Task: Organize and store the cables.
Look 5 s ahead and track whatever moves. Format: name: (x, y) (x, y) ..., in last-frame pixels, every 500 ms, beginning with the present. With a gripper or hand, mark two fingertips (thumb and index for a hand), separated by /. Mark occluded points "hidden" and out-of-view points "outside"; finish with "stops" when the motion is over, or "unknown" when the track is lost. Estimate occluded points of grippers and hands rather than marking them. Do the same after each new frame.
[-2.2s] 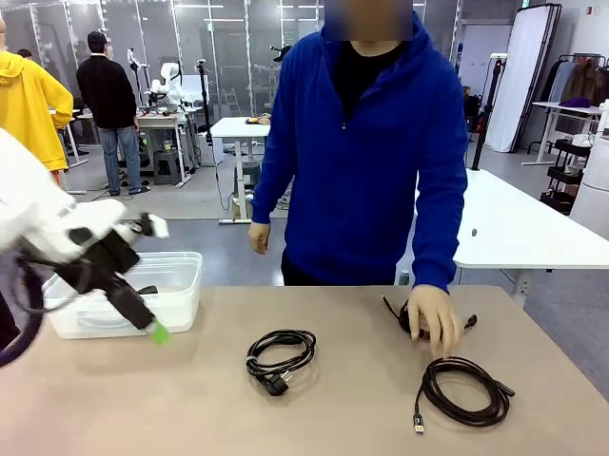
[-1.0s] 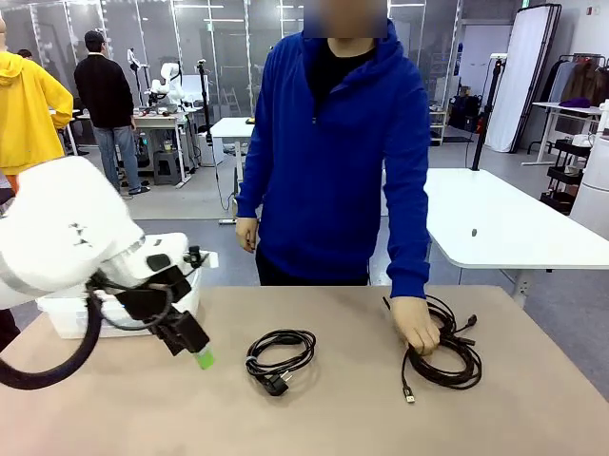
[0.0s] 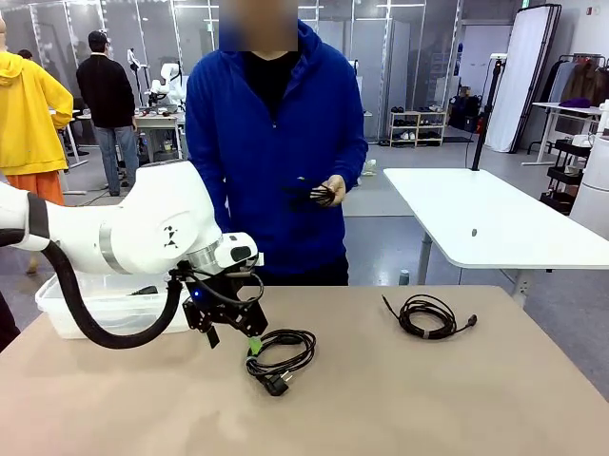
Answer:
black coiled power cord with plug: (281, 359) (281, 359) (281, 359) (281, 359) (281, 359) (281, 359) (281, 359) (274, 359) (271, 357) (261, 342) (249, 324)
black coiled USB cable: (310, 195) (307, 202) (315, 203) (340, 207) (365, 204) (400, 206) (411, 196) hidden (425, 180) hidden hidden
hand on the left: outside (293, 182)/(300, 211) (299, 201)/(296, 211) (317, 209)/(322, 216) (352, 210)/(350, 216) (398, 212)/(392, 219) (435, 193)/(435, 204) (449, 204)/(445, 212) (463, 223)/(459, 230) (470, 229)/(465, 235) (465, 227)/(460, 234)
hand on the right: (323, 184)/(322, 200) (311, 191)/(312, 201) (318, 198)/(326, 210) (342, 201)/(349, 213) (368, 197)/(368, 209) (391, 198)/(400, 209) (408, 185)/(424, 197) outside outside outside outside
robot's left gripper: (256, 347)/(218, 342) (260, 352)/(223, 347) (266, 360)/(229, 355) (267, 357)/(227, 354) (265, 354)/(222, 357) (264, 357)/(221, 362) (246, 368)/(238, 369) (244, 367)/(239, 368) (245, 364)/(237, 365) (231, 313)/(223, 313) (224, 310)/(216, 309)

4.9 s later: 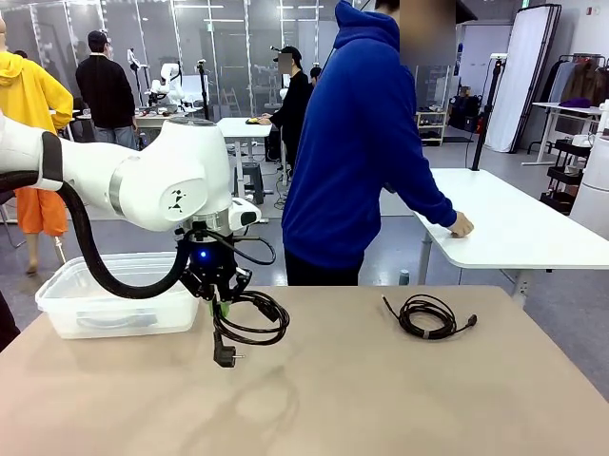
black coiled power cord with plug: (249, 324) (248, 322) (197, 260) (153, 236) (127, 265) (123, 294) (122, 297) (122, 301) stops
black coiled USB cable: hidden (429, 181) (398, 195) (312, 201) (274, 208) (277, 202) (289, 202) (301, 201) (309, 200) (312, 198) (315, 197)
hand on the left: (472, 227)/(466, 234) (436, 228)/(433, 237) (369, 214)/(371, 219) (304, 191)/(304, 204) (270, 199)/(264, 210) (266, 187)/(264, 200) (281, 190)/(277, 203) (296, 192)/(291, 205) (307, 194)/(302, 205) (312, 193)/(309, 202) (317, 192)/(316, 199)
hand on the right: outside (411, 186)/(422, 195) (395, 196)/(394, 208) (332, 202)/(324, 214) (288, 207)/(283, 218) (313, 211)/(301, 231) (317, 208)/(308, 222) (320, 204)/(316, 214) (323, 201)/(321, 208) (324, 197)/(322, 205) (325, 194)/(323, 201)
robot's left gripper: (224, 311)/(216, 310) (223, 307)/(215, 306) (172, 248)/(165, 247) (130, 228)/(123, 229) (102, 260)/(94, 262) (94, 300)/(86, 302) (116, 303)/(76, 315) (116, 292)/(74, 305) (109, 265)/(67, 275) stops

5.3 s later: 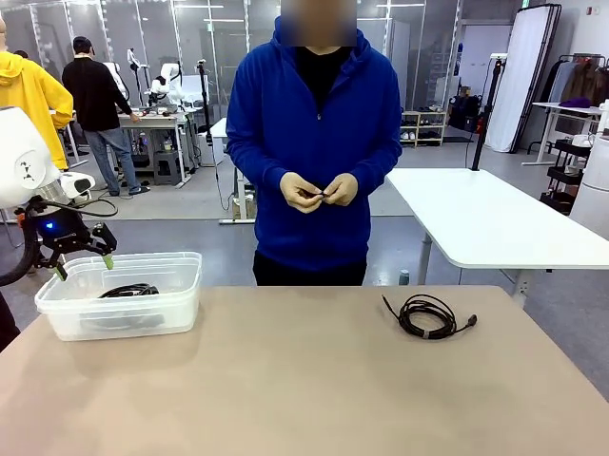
small grey cable tie: (322, 196) (321, 198) (318, 199) (318, 201) (317, 203) (313, 204) (313, 206) (315, 204) (318, 196) stops
hand on the left: (320, 192)/(321, 198) (319, 194)/(320, 200) (316, 198)/(322, 204) (317, 197)/(322, 205) (317, 203)/(315, 210) (311, 203)/(314, 207) (309, 206)/(313, 208) (313, 207)/(318, 210) (316, 198)/(322, 203) (315, 189)/(322, 198) (313, 194)/(322, 202)
hand on the right: (325, 192)/(324, 199) (324, 197)/(324, 204) (321, 196)/(322, 202) (321, 195)/(320, 200) (320, 199)/(321, 205) (320, 198)/(325, 207) (325, 200)/(331, 210) (331, 201)/(332, 214) (328, 192)/(328, 205) (321, 187)/(325, 196) (318, 189)/(320, 198)
robot's left gripper: (109, 266)/(66, 276) (110, 243)/(70, 248) (79, 242)/(45, 242) (28, 283)/(11, 271) (30, 291)/(14, 277) stops
robot's right gripper: outside outside outside outside outside outside outside (554, 271)/(553, 305) (473, 276)/(475, 304) (452, 295)/(455, 322) (454, 293)/(457, 320)

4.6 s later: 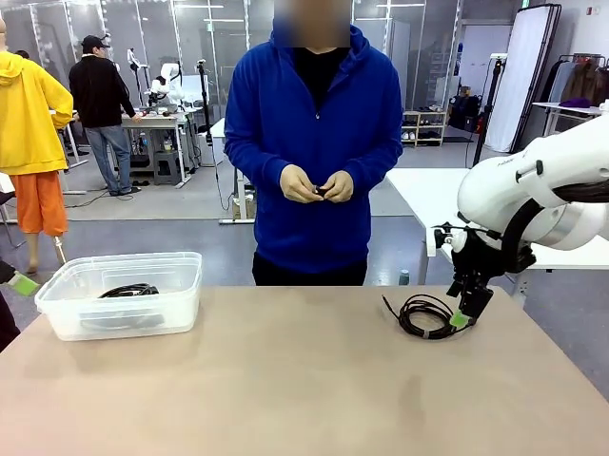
thin black coiled cable: (428, 317) (428, 317) (428, 317) (428, 317) (428, 317) (429, 319) (432, 322) (439, 290) (445, 259) (412, 261) (352, 287)
robot's right gripper: (452, 295)/(455, 322) (452, 297)/(455, 324) (432, 316)/(437, 342) (430, 319)/(432, 343) (428, 330)/(429, 348) (430, 336)/(431, 345) (430, 338)/(430, 342) (432, 333)/(433, 337) (460, 271)/(461, 275) (407, 265)/(408, 269) (311, 279)/(313, 284)

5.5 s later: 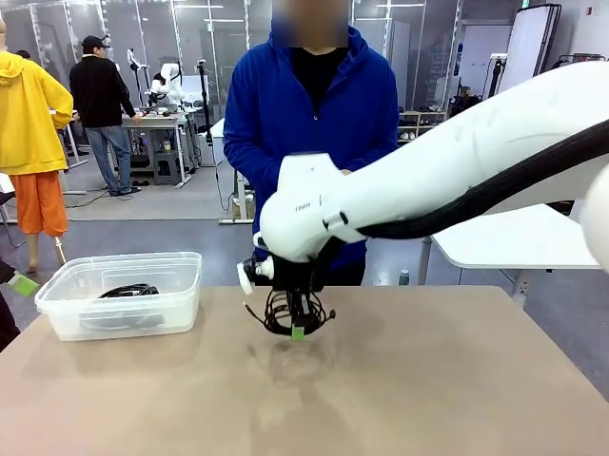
thin black coiled cable: (292, 313) (295, 340) stops
black coiled USB cable: hidden (324, 191) hidden hidden hidden (319, 193) (311, 194) (304, 195) (285, 205) (277, 209) (310, 222)
small grey cable tie: hidden hidden hidden hidden hidden (320, 195) (311, 194) (303, 194) (284, 205) hidden hidden
hand on the left: outside (322, 185)/(324, 193) outside outside outside (317, 191)/(318, 199) (309, 192)/(308, 201) (301, 192)/(299, 202) (275, 201)/(278, 212) outside outside
hand on the right: (322, 184)/(324, 192) (325, 186)/(326, 193) (332, 184)/(334, 192) (331, 186)/(330, 193) (329, 188)/(327, 195) (325, 189)/(321, 197) (316, 190)/(313, 199) (306, 191)/(305, 201) (297, 198)/(295, 211) (294, 200)/(293, 218) (326, 211)/(324, 226)
robot's left gripper: (29, 291)/(13, 277) (29, 291)/(13, 277) (29, 291)/(13, 277) (32, 287)/(21, 266) (127, 302)/(131, 263) (215, 310)/(223, 272) (244, 347)/(250, 312) (249, 349)/(254, 314) (261, 358)/(266, 323) (281, 363)/(282, 330) (285, 365)/(284, 334)
robot's right gripper: (296, 329)/(297, 334) (294, 338)/(298, 358) (300, 323)/(305, 346) (324, 287)/(326, 315) (431, 258)/(424, 287) (543, 286)/(538, 316) (607, 336)/outside stops

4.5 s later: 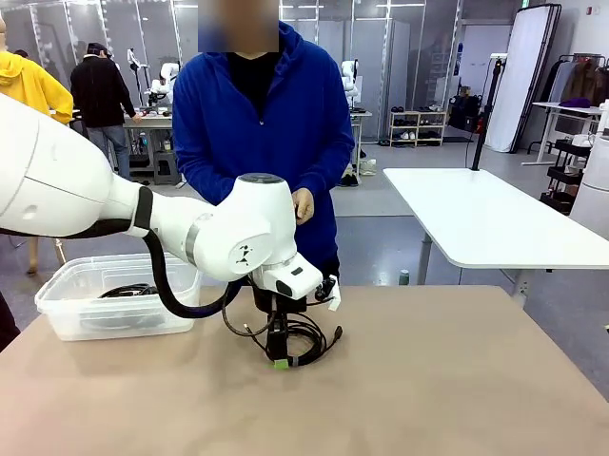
thin black coiled cable: (295, 340) (295, 340) (295, 340) (295, 342) (294, 345) (293, 337) (275, 271) (271, 258) (245, 238) (140, 230) (114, 258)
black coiled USB cable: (277, 209) (310, 222) (344, 234) (378, 261) (412, 292) (435, 342) (438, 360) stops
small grey cable tie: hidden hidden (357, 246) (387, 273) (425, 307) (453, 363) (460, 382) stops
hand on the left: outside outside (340, 234)/(332, 243) outside outside outside (288, 259)/(283, 267) (288, 268)/(283, 275) (278, 280)/(274, 286) (254, 281)/(249, 288) (270, 281)/(266, 288)
hand on the right: (294, 200)/(293, 218) (326, 211)/(324, 226) (357, 222)/(355, 235) (388, 249)/(389, 259) (420, 281)/(425, 287) (438, 327)/(448, 334) (439, 319)/(458, 336) (395, 283)/(398, 292) (375, 263)/(375, 269) (375, 258)/(376, 264) (382, 267)/(382, 273)
robot's left gripper: (281, 363)/(282, 330) (285, 365)/(284, 334) (296, 373)/(295, 346) (295, 374)/(294, 355) (295, 367)/(295, 362) (294, 365)/(294, 360) (270, 288)/(271, 284) (268, 281)/(269, 277) (250, 266)/(252, 263) (116, 246)/(119, 242) (109, 285)/(110, 281)

